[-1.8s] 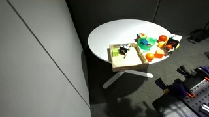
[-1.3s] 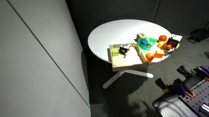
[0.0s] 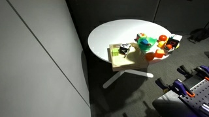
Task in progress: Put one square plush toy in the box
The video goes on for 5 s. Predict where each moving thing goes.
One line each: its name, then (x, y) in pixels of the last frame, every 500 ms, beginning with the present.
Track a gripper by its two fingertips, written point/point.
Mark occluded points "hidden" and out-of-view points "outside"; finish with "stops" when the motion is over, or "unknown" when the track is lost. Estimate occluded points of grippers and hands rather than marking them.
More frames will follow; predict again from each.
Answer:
gripper: outside/(190, 1) (189, 4)/(180, 7) (187, 6)/(179, 10) (187, 5)/(178, 9) (185, 10)/(178, 14) (183, 16)/(176, 19) (182, 21)/(176, 25) (183, 25)/(177, 28) (184, 28)/(178, 32) (181, 31)/(176, 35) (179, 33)/(175, 37)

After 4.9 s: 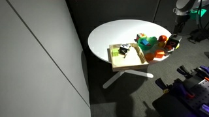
black and white plush cube with red letter: (174, 42) (174, 42) (174, 42) (173, 41) (171, 39) (166, 35) (158, 35) (155, 35) (154, 36) (152, 38) (146, 42)
gripper: (180, 33)/(175, 37) (179, 35)/(175, 39) (179, 36)/(175, 41) (177, 37)/(174, 40) (175, 36)/(174, 37) (169, 32)/(168, 33) (161, 32)/(160, 33) (157, 33)/(156, 34) (157, 33)/(156, 34) (155, 35)/(154, 36) (148, 39)/(148, 40)

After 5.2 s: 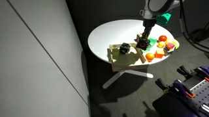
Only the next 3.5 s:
black and white plush cube with red letter: (143, 44) (137, 49) (132, 51) (130, 56) (129, 58) stops
gripper: (146, 41)/(145, 42) (139, 46)/(139, 46) (134, 48)/(133, 48) (135, 47)/(132, 50) (137, 42)/(132, 46) (141, 37)/(134, 40) (150, 32)/(143, 35) (163, 27)/(155, 32)

